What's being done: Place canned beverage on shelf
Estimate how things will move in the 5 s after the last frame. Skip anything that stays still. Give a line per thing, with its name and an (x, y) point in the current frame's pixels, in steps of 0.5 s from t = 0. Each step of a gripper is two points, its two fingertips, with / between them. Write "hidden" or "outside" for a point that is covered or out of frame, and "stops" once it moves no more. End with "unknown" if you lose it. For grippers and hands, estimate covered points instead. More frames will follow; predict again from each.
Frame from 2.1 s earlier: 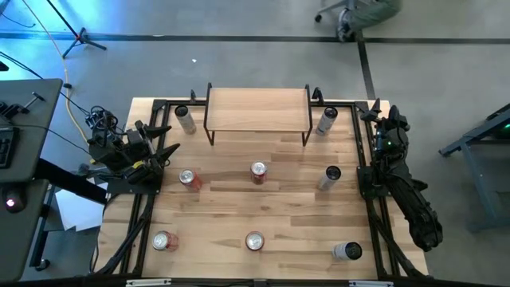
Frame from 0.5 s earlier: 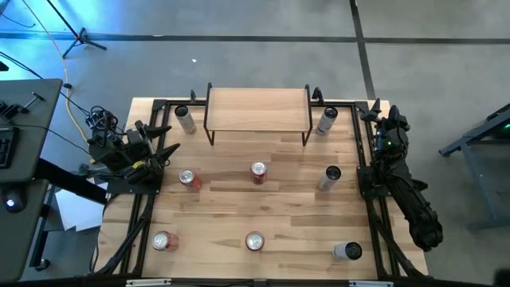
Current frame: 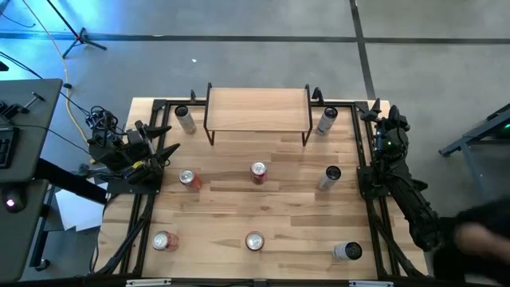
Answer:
robot's left gripper: (172, 127)/(179, 143) (172, 127)/(179, 143) (172, 127)/(179, 143) (172, 127)/(179, 142) (177, 136)/(180, 153) (192, 146)/(196, 165) (211, 150)/(217, 167) (221, 160)/(227, 177) (234, 152)/(240, 169) (212, 123)/(220, 139) (176, 103)/(189, 113)

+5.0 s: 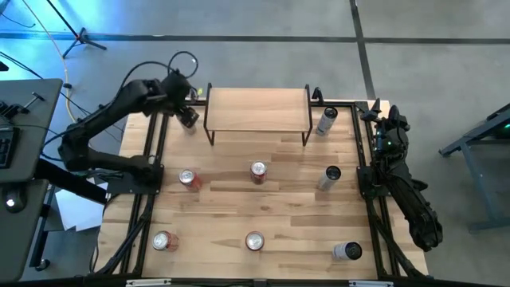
slim silver can with black lid: (186, 120) (186, 120) (186, 120) (186, 120) (185, 121) (188, 117) (195, 101) (209, 101) (226, 106) (228, 92) (227, 89)
robot's left gripper: (176, 103)/(189, 113) (174, 104)/(187, 113) (175, 103)/(188, 111) (176, 115)/(189, 121) (179, 117)/(189, 122) (176, 117)/(185, 121) (177, 93)/(187, 97) (196, 94)/(206, 98) (216, 104)/(225, 109) (214, 81)/(224, 84) (214, 85)/(224, 87)

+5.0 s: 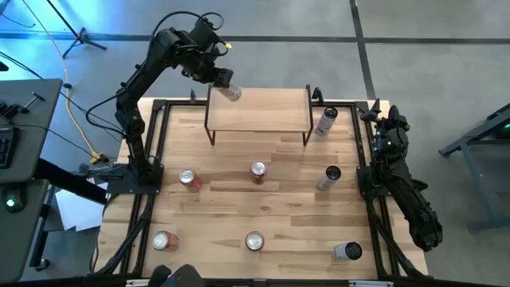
slim silver can with black lid: (227, 88) (225, 96) (223, 97) (222, 99) (220, 101) (219, 103) stops
robot's left gripper: (214, 83)/(224, 86) (213, 93)/(223, 96) (210, 91)/(221, 94) (209, 90)/(220, 93) (210, 97)/(219, 99) stops

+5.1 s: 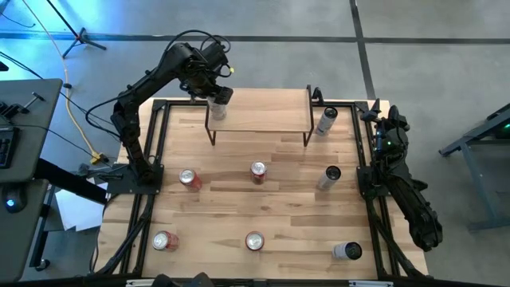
slim silver can with black lid: (217, 104) (217, 104) (218, 104) (218, 103) (218, 103) (218, 102) (221, 102) (223, 102) (224, 101) stops
robot's left gripper: (206, 98)/(220, 103) (206, 100)/(223, 105) (201, 107)/(220, 113) (203, 113)/(221, 119) (207, 107)/(225, 114) (210, 103)/(227, 110) (217, 104)/(228, 109) (215, 107)/(223, 110) (213, 105)/(227, 111) (216, 99)/(234, 105) (221, 96)/(238, 101)

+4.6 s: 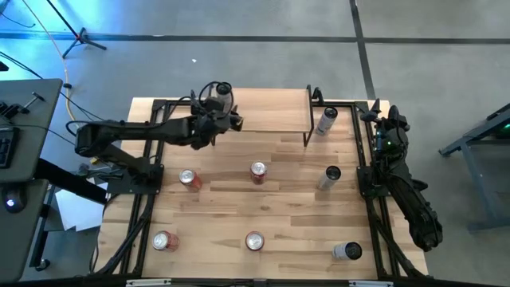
slim silver can with black lid: (225, 100) (226, 99) (228, 98) (227, 99) (227, 99) (228, 99) (230, 99) (231, 100) (229, 96) (225, 90) (222, 87)
robot's left gripper: (218, 98)/(235, 104) (220, 95)/(238, 100) (222, 95)/(235, 99) (222, 96)/(234, 99) (218, 94)/(236, 97) (219, 90)/(238, 93) (225, 92)/(243, 95) (228, 92)/(239, 94) (224, 91)/(235, 93) (220, 84)/(230, 85) (217, 81)/(228, 82)

